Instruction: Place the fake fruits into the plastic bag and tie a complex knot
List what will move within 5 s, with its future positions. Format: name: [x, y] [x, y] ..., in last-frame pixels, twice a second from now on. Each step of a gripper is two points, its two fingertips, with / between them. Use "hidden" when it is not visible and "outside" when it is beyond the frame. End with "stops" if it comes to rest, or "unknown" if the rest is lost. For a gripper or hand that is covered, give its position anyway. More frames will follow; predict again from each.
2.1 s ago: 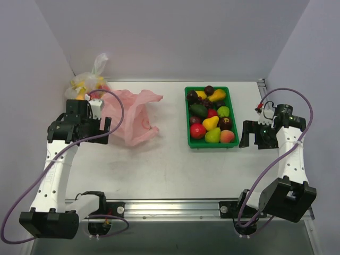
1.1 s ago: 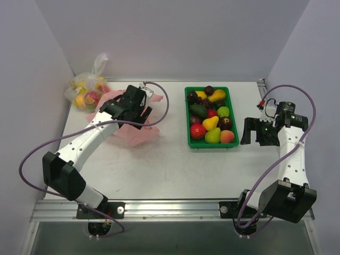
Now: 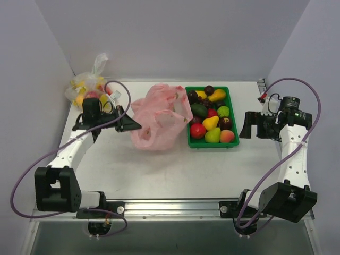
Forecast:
pink plastic bag: [160, 117] [155, 129] [154, 128] [154, 128] [155, 129] [156, 129] [156, 129] [156, 130] [156, 131] [156, 132] [158, 129]
bright red apple: [198, 131] [198, 131] [198, 131] [198, 131] [198, 131] [198, 130] [200, 126] [188, 105] [170, 119] [156, 141] [153, 142]
robot's left gripper: [141, 126]/[141, 126] [138, 131]/[138, 131] [138, 131]/[138, 131] [139, 131]/[139, 131] [139, 132]/[139, 132] [140, 133]/[140, 133] [140, 134]/[140, 134] [141, 135]/[141, 135] [141, 133]/[141, 133] [141, 130]/[141, 130] [141, 129]/[141, 129]
robot's right gripper: [240, 136]/[259, 137] [232, 135]/[248, 132] [224, 129]/[234, 126] [208, 134]/[221, 128] [196, 134]/[208, 127] [193, 136]/[205, 129] [197, 130]/[208, 125] [187, 105]/[199, 100] [165, 126]/[175, 120] [153, 140]/[165, 130] [172, 125]/[186, 115]

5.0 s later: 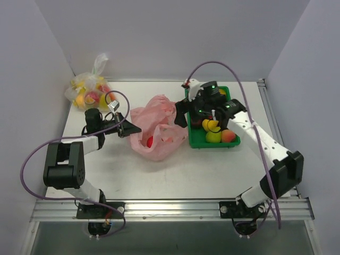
dark green avocado: hidden [199, 110] [199, 110] [199, 108] [194, 103] [165, 122] [159, 131] [163, 130] stops
robot's right gripper: [175, 122]/[190, 113] [208, 120]/[224, 116] [199, 113]/[212, 105] [197, 115]/[205, 109] [196, 105]/[205, 99] [165, 135]/[170, 126] [162, 136]/[170, 121] [205, 120]/[220, 114] [211, 121]/[227, 120] [216, 119]/[231, 116] [219, 125]/[233, 122]

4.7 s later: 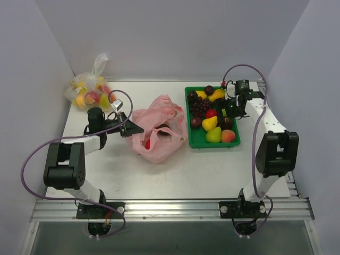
dark maroon apple: [226, 123] [226, 123] [226, 123] [219, 113] [175, 119] [169, 135] [167, 142] stops
robot's right gripper: [218, 120]/[232, 117] [218, 126]/[232, 123] [218, 127]/[230, 124] [216, 108]/[229, 104] [170, 122]/[180, 114] [163, 139]/[173, 128] [200, 119]/[215, 111] [209, 125]/[225, 125] [205, 122]/[215, 123] [208, 113]/[213, 113] [203, 123]/[218, 120]

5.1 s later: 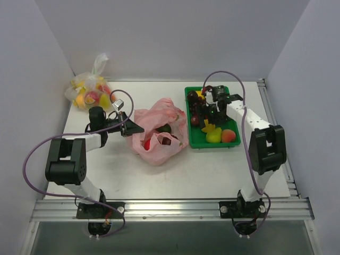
yellow pear: [207, 126] [207, 126] [207, 114] [169, 126] [170, 128] [174, 130] stops
green pear: [214, 136] [214, 136] [214, 136] [214, 136] [214, 136] [214, 136] [214, 136] [212, 136] [211, 136] [211, 137] [206, 122]
robot's right gripper: [201, 128]/[216, 124] [200, 130]/[214, 127] [196, 118]/[209, 113] [162, 132]/[173, 122] [163, 134]/[176, 122] [195, 130]/[209, 124] [208, 140]/[224, 133] [203, 141]/[219, 137] [203, 137]/[218, 133] [203, 138]/[215, 134] [199, 123]/[211, 119]

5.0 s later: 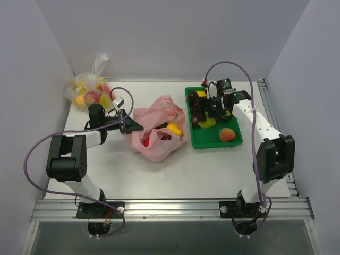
bright red apple: [149, 142] [149, 142] [148, 141] [146, 140] [145, 141] [145, 141] [144, 141] [144, 141] [144, 141] [144, 140] [143, 138]
dark maroon apple: [166, 138] [166, 138] [165, 140] [167, 146] [167, 145] [167, 145] stops
green pear: [206, 121] [170, 114] [153, 131] [156, 142] [157, 138] [157, 138] [157, 138] [157, 138] [157, 138] [156, 138] [154, 139]
orange-pink peach: [227, 135] [226, 134] [227, 133] [227, 134] hidden [226, 135] [227, 135] [225, 130] [201, 121] [159, 123] [150, 126]
robot's left gripper: [143, 128]/[144, 128] [143, 128]/[143, 127] [140, 125]/[140, 124] [139, 124]/[139, 123] [139, 124]/[138, 123] [137, 121]/[137, 121] [137, 130]/[137, 129] [137, 130]/[137, 129] [137, 131]/[138, 130] [138, 123]/[138, 122] [135, 116]/[135, 115]
robot's right gripper: [198, 121]/[210, 117] [161, 116]/[173, 109] [144, 137]/[154, 128] [148, 144]/[158, 133] [183, 127]/[197, 118] [222, 140]/[239, 135] [220, 136]/[237, 131] [219, 138]/[232, 134] [190, 116]/[203, 110] [147, 133]/[157, 124] [140, 132]/[153, 122]

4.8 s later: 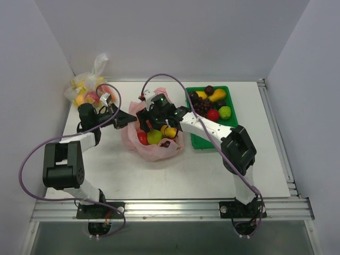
pink plastic bag: [153, 127] [152, 127] [152, 127] [152, 129] [152, 129] [152, 128] [152, 128] [153, 130] [154, 130] [162, 132] [170, 134]
green fruit tray: [213, 117] [213, 117] [213, 117] [213, 117] [218, 116] [243, 112] [249, 112] stops
bright red apple: [143, 139] [141, 138] [141, 138] [141, 139] [141, 139] [141, 139] [141, 140] [143, 142] [143, 143] [149, 136] [156, 130]
dark green avocado: hidden hidden [158, 126] [158, 126] [158, 126] [158, 126] [158, 126] [159, 127] [159, 127] [169, 132] [177, 136]
dark maroon apple: [166, 143] [168, 141] [168, 141] [168, 141] [168, 141] [168, 141] [168, 141] [169, 142] [170, 142] [172, 148] [174, 153]
yellow pear: [169, 131] [168, 130] [168, 129] [168, 129] [168, 129] [168, 129] [168, 129] [169, 130] [169, 129] [178, 138] [183, 145]
green pear: [155, 137] [154, 143] [153, 143] [153, 143] [153, 143] [153, 144] [153, 144] [155, 146] [155, 146] [157, 144] [159, 143]
orange-pink peach: [148, 124] [153, 130] [153, 130] [153, 130] [153, 130] [153, 130] [153, 130] [154, 132] [155, 133] [163, 134] [169, 137]
robot's left gripper: [137, 118]/[137, 118] [135, 116]/[135, 115] [135, 120]/[135, 118] [135, 125]/[135, 124] [135, 126]/[135, 125] [137, 125]/[138, 124] [139, 125]/[139, 124] [142, 128]/[143, 128] [143, 131]/[144, 130] [134, 103]/[139, 104] [160, 136]/[160, 144]
robot's right gripper: [141, 128]/[152, 120] [150, 128]/[165, 118] [216, 120]/[233, 116] [237, 123]/[247, 122] [242, 120]/[244, 120] [268, 122]/[270, 122] [255, 107]/[272, 106] [184, 103]/[195, 91] [167, 104]/[170, 100] [189, 103]/[190, 102] [193, 129]/[194, 129]

